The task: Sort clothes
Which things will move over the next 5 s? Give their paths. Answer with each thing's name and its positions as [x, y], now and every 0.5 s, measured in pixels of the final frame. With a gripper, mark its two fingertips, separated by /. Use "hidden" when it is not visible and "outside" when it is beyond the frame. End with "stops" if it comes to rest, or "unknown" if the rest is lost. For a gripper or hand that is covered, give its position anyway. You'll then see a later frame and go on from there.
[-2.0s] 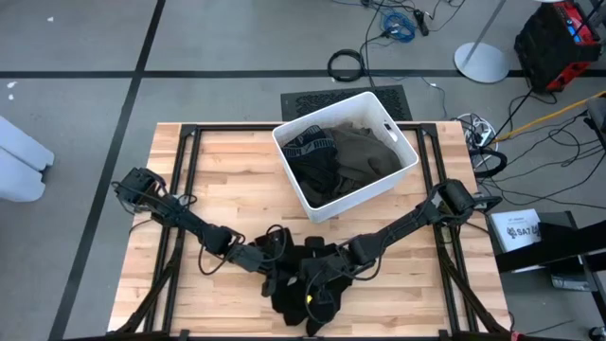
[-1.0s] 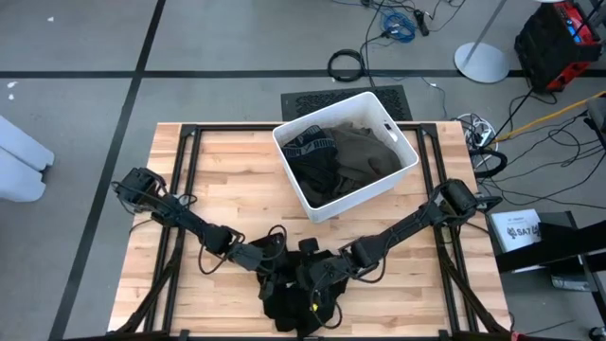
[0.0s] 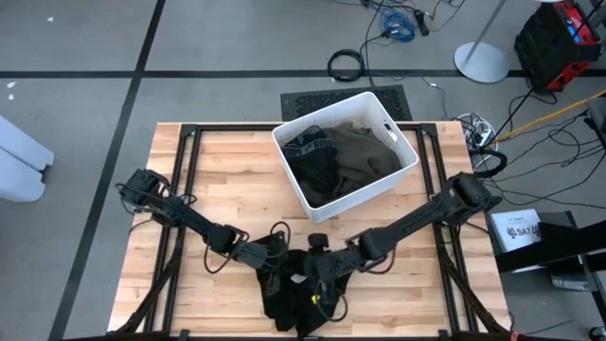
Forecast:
black garment: [301, 285] [303, 285] [300, 263] [306, 261] [310, 263] [311, 265] [313, 266] [313, 265] [313, 263] [313, 258] [321, 259]
robot's left gripper: [301, 270]/[301, 271] [304, 271]/[304, 272] [288, 240]/[287, 242] [293, 250]/[293, 251] [316, 269]/[316, 270] [327, 288]/[327, 298] [312, 293]/[308, 310] [310, 284]/[307, 301] [309, 283]/[308, 294] [315, 279]/[315, 279] [323, 274]/[323, 274]
robot's right gripper: [301, 283]/[299, 266] [341, 293]/[338, 274] [353, 299]/[349, 279] [370, 299]/[368, 279] [368, 296]/[367, 276] [368, 295]/[366, 276] [365, 291]/[364, 272] stops

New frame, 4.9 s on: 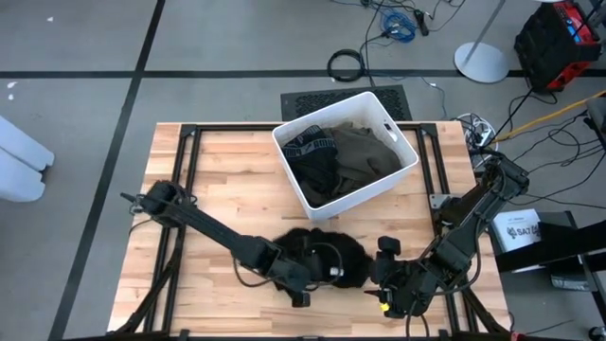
black garment: [321, 259] [323, 262] [322, 265] [315, 268] [315, 268] [315, 269] [314, 269] [314, 269] [314, 270] stops
robot's left gripper: [322, 274]/[322, 274] [325, 263]/[325, 263] [321, 248]/[321, 248] [273, 262]/[273, 262] [306, 267]/[305, 276] [330, 281]/[325, 298] [331, 254]/[329, 271] [322, 245]/[322, 261] [312, 258]/[312, 270] [309, 259]/[309, 260] [308, 251]/[308, 251]

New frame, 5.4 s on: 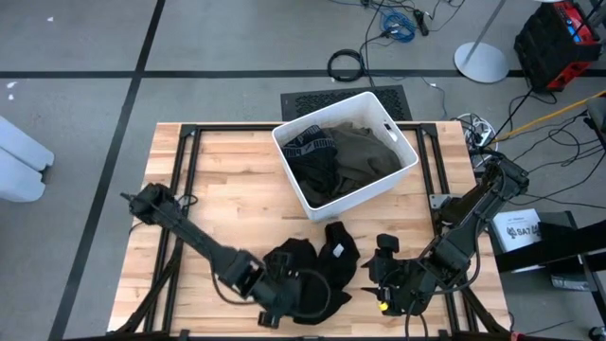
black garment: [313, 277] [312, 278] [311, 278] [311, 278] [316, 271] [317, 269] [321, 272] [323, 264] [315, 198] [315, 118] [323, 90]
robot's left gripper: [294, 292]/[294, 292] [286, 296]/[285, 303] [285, 304]/[281, 322] [281, 305]/[276, 322] [287, 289]/[282, 304] [287, 292]/[286, 296] [292, 289]/[292, 289] [308, 272]/[308, 273] [307, 174]/[307, 175] [285, 38]/[286, 39] outside
robot's right gripper: [362, 287]/[362, 267] [362, 287]/[361, 267] [361, 285]/[361, 266] [361, 285]/[361, 265] [361, 285]/[361, 265] [361, 285]/[361, 265] [361, 285]/[361, 265] [361, 285]/[361, 265] [361, 284]/[360, 264] [350, 249]/[352, 230] [349, 213]/[353, 197]

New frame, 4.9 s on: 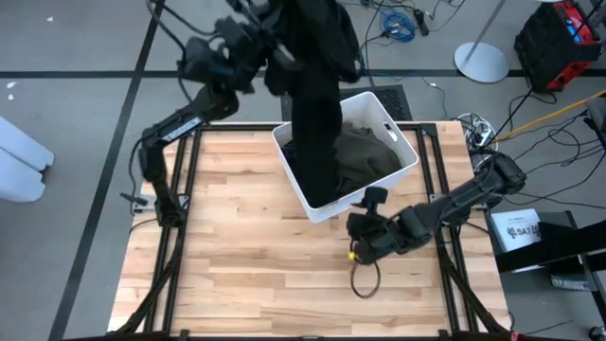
black garment: [315, 83] [339, 109] [343, 134] [344, 145] [339, 155] [333, 160] [333, 160] [332, 160] [330, 161] [315, 171] [314, 172]
white plastic bin: [345, 155] [345, 155] [345, 155] [344, 156] [338, 162] [332, 168] [332, 168] [332, 168] [332, 168] [316, 176] [315, 176]
robot's left gripper: outside [362, 33]/[362, 33] [365, 103]/[365, 104] [352, 163]/[352, 163] [334, 178]/[334, 178] [333, 167]/[334, 169] [317, 162]/[318, 175] [361, 121]/[366, 133] [347, 144]/[351, 155] [339, 152]/[342, 163] [338, 131]/[342, 143]
robot's right gripper: [347, 222]/[351, 205] [352, 219]/[353, 203] [374, 215]/[375, 198] [385, 206]/[387, 189] [384, 202]/[386, 184] stops

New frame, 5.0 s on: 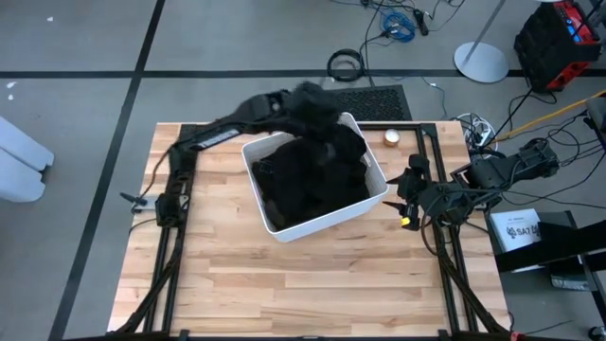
black garment: [314, 172] [314, 172] [314, 172] [317, 164] [323, 145] stops
white plastic bin: [315, 176] [315, 176] [315, 176] [317, 169] [320, 152] stops
robot's left gripper: [337, 129]/[341, 141] [306, 139]/[309, 152] [297, 221]/[294, 236] [289, 228]/[288, 242] [286, 190]/[287, 203] [303, 193]/[303, 207] [303, 189]/[303, 205] [272, 186]/[273, 199] [256, 184]/[257, 197] [246, 185]/[247, 197] [237, 182]/[237, 195]

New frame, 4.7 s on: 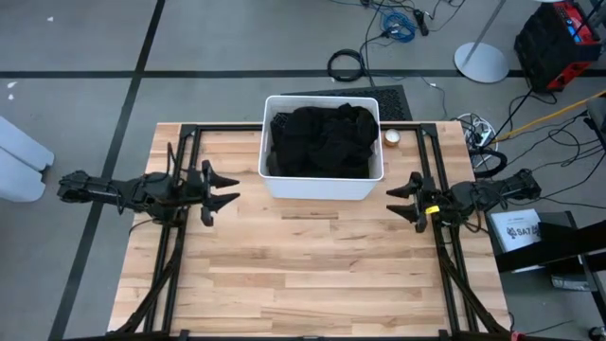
robot's left gripper: [242, 183]/[243, 195] [231, 180]/[231, 193] [234, 192]/[232, 204] [239, 199]/[236, 211] stops
robot's right gripper: [386, 205]/[385, 192] [383, 212]/[381, 198] [380, 207]/[378, 193] [373, 210]/[373, 197] [372, 204]/[373, 191] [375, 203]/[375, 189] [374, 209]/[373, 195] stops

